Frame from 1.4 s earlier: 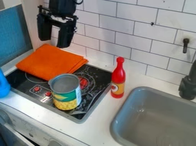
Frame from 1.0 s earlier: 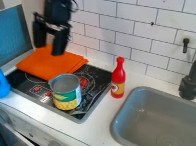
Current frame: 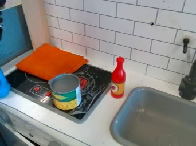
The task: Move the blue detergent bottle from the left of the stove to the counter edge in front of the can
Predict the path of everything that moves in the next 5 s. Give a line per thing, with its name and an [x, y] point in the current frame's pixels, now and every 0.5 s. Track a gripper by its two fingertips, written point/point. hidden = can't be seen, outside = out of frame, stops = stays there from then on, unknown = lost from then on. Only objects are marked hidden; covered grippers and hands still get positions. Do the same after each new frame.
blue detergent bottle: [2, 82] [2, 82] [2, 82] [2, 82] [3, 83] [6, 72] [22, 59] [52, 82] [74, 102] [79, 111] [84, 119]
black robot gripper: outside outside outside outside outside outside outside [30, 60]/[41, 67] [55, 83]/[68, 92] [63, 92]/[75, 101] [71, 100]/[83, 110]

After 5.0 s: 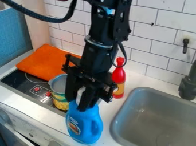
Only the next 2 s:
black robot gripper: [71, 100]/[83, 110] [72, 98]/[84, 108] [72, 98]/[84, 108] [64, 89]/[84, 101] [60, 84]/[84, 97]

